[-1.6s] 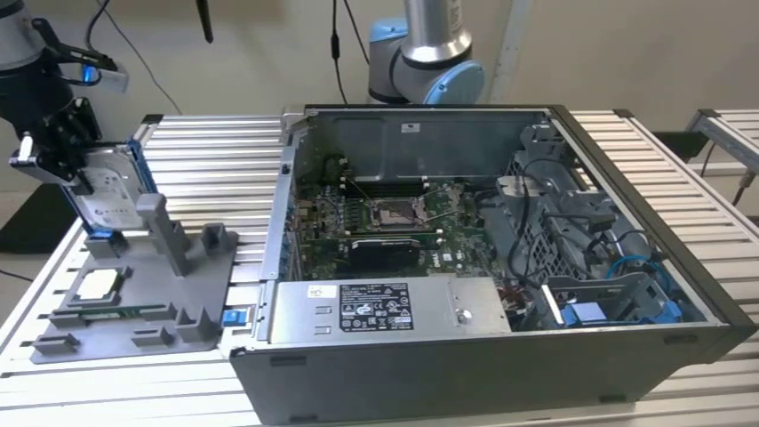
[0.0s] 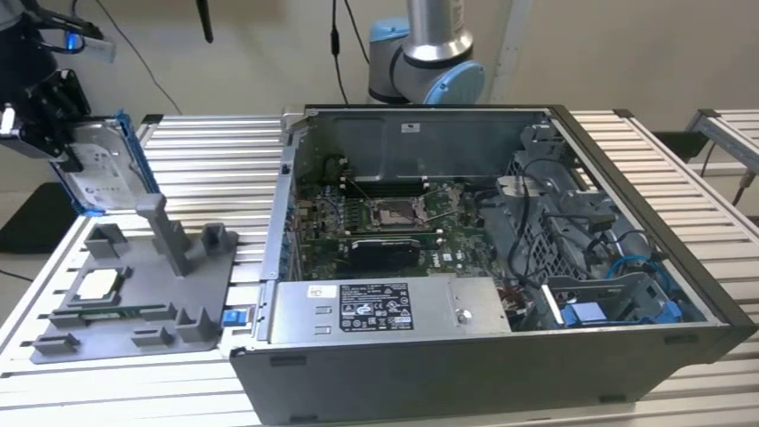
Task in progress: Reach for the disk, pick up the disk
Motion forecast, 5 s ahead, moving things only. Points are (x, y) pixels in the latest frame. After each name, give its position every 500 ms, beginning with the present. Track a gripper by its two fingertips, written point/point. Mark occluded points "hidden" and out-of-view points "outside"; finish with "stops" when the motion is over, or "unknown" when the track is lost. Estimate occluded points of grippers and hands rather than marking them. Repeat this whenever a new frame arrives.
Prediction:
hard disk in blue caddy: (103, 166) (101, 160) (98, 153) (94, 146) (90, 138) (86, 132) (82, 124) (77, 116) (73, 109) (68, 100) (64, 92)
gripper: (77, 153)/(77, 153) (73, 146)/(73, 146) (69, 140)/(69, 140) (65, 133)/(65, 133) (61, 126)/(61, 126) (56, 118)/(56, 118) (51, 110)/(51, 110) (46, 102)/(46, 102) (42, 94)/(42, 94) (37, 87)/(37, 87) (32, 79)/(32, 79)

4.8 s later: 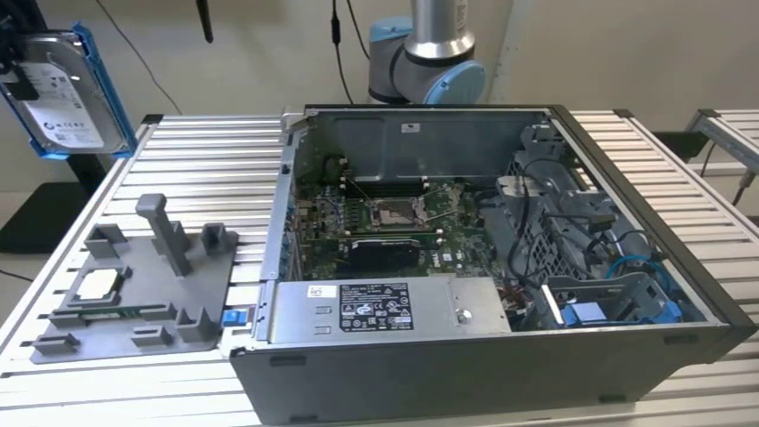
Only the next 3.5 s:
hard disk in blue caddy: (65, 95) (61, 88) (57, 81) (54, 74) (50, 66) (45, 58) (40, 50) (37, 44)
gripper: (34, 82)/(34, 82) (30, 74)/(30, 74) (24, 65)/(24, 65) (18, 55)/(18, 55) (12, 46)/(12, 46) (6, 35)/(6, 35) outside outside

